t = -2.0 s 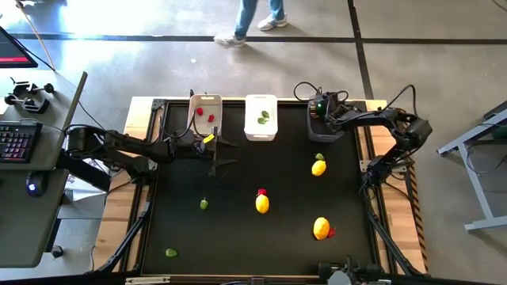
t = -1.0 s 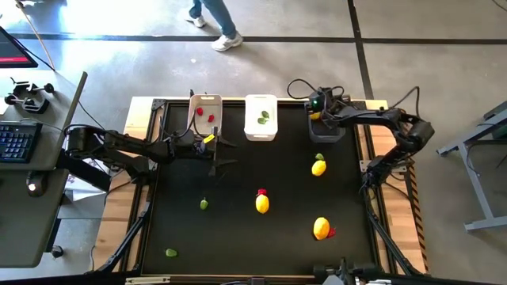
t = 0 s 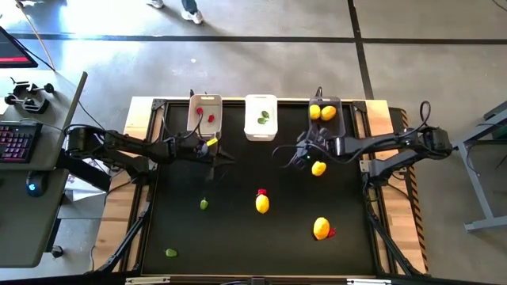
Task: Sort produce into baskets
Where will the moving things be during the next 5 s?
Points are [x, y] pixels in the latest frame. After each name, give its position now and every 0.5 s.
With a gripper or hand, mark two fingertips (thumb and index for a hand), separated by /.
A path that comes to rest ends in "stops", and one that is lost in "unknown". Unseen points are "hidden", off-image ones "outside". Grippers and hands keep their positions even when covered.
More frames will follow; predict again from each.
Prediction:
right gripper: [311, 144]/[307, 159] [319, 149]/[315, 163] [321, 151]/[317, 162] [320, 153]/[317, 161] [316, 151]/[314, 159] [297, 145]/[295, 153] [276, 129]/[274, 136] [264, 117]/[263, 124] stops

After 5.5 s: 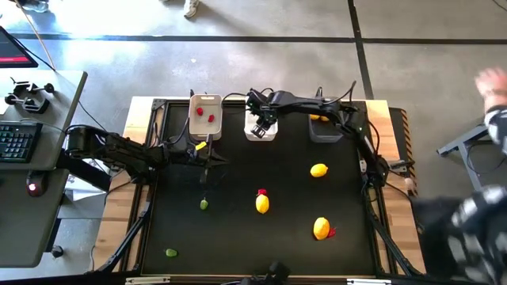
left gripper: [230, 161]/[230, 162] [230, 161]/[230, 163] [230, 162]/[230, 164] [228, 167]/[226, 172] [223, 176]/[219, 185] [214, 187]/[208, 199] [208, 196]/[199, 209] [207, 199]/[200, 209] [210, 194]/[205, 200] [216, 153]/[215, 159] [212, 122]/[214, 129]
right gripper: [265, 116]/[263, 129] [259, 119]/[257, 131] [253, 121]/[252, 133] [256, 126]/[255, 138] [265, 133]/[265, 145] [269, 136]/[269, 148] stops
human hand on the left: [502, 70]/[489, 70] [500, 103]/[487, 105] [498, 136]/[485, 140] outside outside outside outside [494, 54]/[488, 54] [494, 69]/[488, 70] outside outside

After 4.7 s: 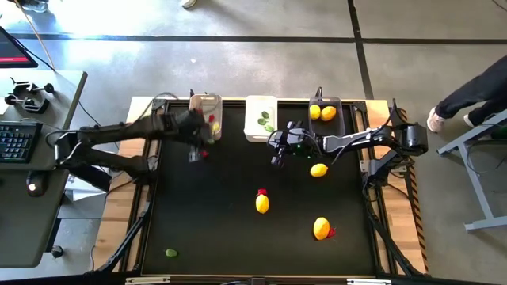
left gripper: [219, 130]/[219, 137] [207, 117]/[211, 123] [206, 119]/[210, 125] [204, 118]/[211, 126] [208, 121]/[215, 131] [225, 142]/[225, 149] [228, 164]/[228, 166] [227, 172]/[226, 174] [236, 182]/[234, 187] [248, 188]/[244, 197] [257, 188]/[253, 199]
right gripper: [269, 136]/[269, 148] [269, 136]/[269, 148] [269, 136]/[269, 148] [269, 136]/[269, 148] [268, 136]/[268, 148] [266, 136]/[266, 148] [257, 143]/[258, 155] [264, 169]/[264, 179] [265, 174]/[265, 184] stops

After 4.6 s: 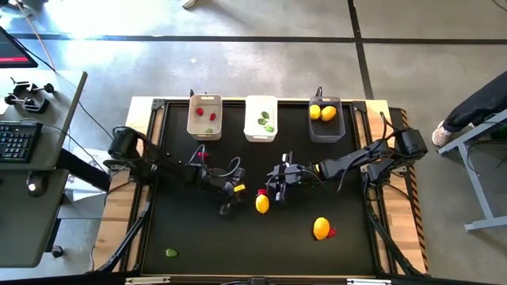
left gripper: [250, 189]/[246, 199] [258, 188]/[254, 199] [259, 189]/[255, 198] [258, 190]/[256, 196] [258, 191]/[257, 195] [260, 191]/[257, 196] [261, 192]/[259, 197] [263, 193]/[261, 197] [254, 189]/[252, 193] [244, 183]/[241, 189] [239, 180]/[236, 188]
right gripper: [266, 174]/[266, 184] [267, 174]/[267, 184] [267, 174]/[267, 184] [267, 174]/[267, 184] [267, 174]/[267, 184] [267, 174]/[267, 184] [267, 174]/[267, 184] [267, 174]/[267, 184] [266, 177]/[267, 186] [264, 180]/[266, 189] [261, 186]/[263, 192]

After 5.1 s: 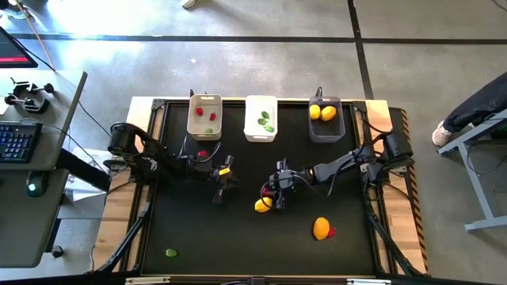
left gripper: [239, 180]/[236, 188] [239, 180]/[236, 188] [248, 184]/[243, 195] [259, 185]/[254, 197] [262, 185]/[258, 197] [264, 185]/[260, 196] [264, 186]/[261, 195] [264, 188]/[262, 194] [263, 185]/[261, 191] [262, 182]/[259, 191] [264, 186]/[259, 197]
right gripper: [261, 188]/[262, 192] [258, 190]/[260, 192] [257, 191]/[259, 192] [257, 191]/[259, 192] [257, 191]/[259, 192] [257, 191]/[259, 192] [258, 190]/[259, 192] [258, 189]/[260, 192] [261, 183]/[263, 190] [265, 177]/[267, 188] [265, 177]/[267, 188]

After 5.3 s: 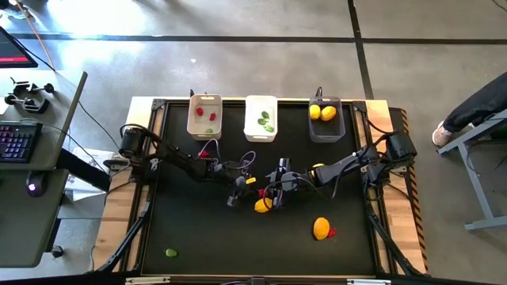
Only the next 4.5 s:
red strawberry: [262, 192] [262, 192] [263, 192] [261, 186] [246, 153] [216, 123] [202, 119] [202, 124] [203, 128] [203, 128]
left gripper: [265, 187]/[260, 197] [264, 188]/[260, 197] [264, 189]/[261, 196] [262, 183]/[260, 189] [245, 150]/[245, 157] [214, 120]/[218, 126] [199, 115]/[207, 121] [204, 122]/[212, 130] [214, 133]/[219, 141] [222, 150]/[222, 154]
human hand on the left: outside outside outside outside outside outside [481, 32]/[475, 40] outside outside [494, 136]/[497, 147]

